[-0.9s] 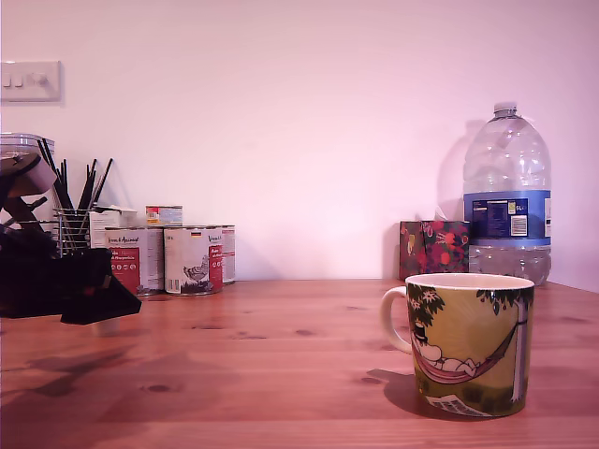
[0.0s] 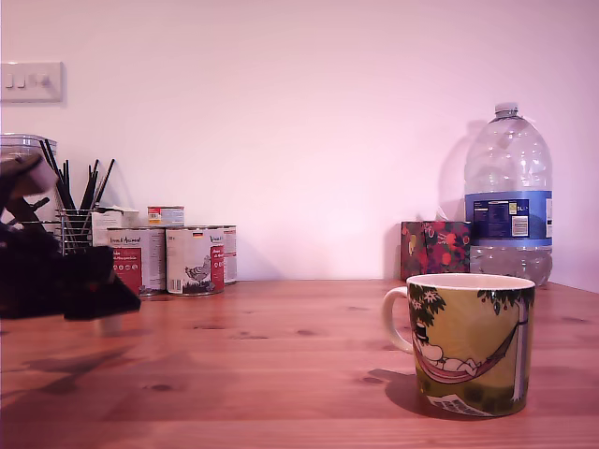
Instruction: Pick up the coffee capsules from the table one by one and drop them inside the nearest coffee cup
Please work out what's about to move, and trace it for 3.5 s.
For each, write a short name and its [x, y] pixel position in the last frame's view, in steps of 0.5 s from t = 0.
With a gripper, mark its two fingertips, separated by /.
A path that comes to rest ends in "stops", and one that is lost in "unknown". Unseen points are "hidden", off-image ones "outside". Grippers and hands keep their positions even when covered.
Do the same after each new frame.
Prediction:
small pale coffee capsule: [107, 315] [107, 315] [107, 315] hidden hidden hidden hidden [146, 197]
gripper: [97, 313]/[137, 310] [45, 316]/[91, 312] [56, 335]/[101, 333] [75, 332]/[118, 332] [86, 332]/[126, 332] [100, 328]/[117, 328] [122, 313]/[136, 314] [148, 230]/[160, 230]

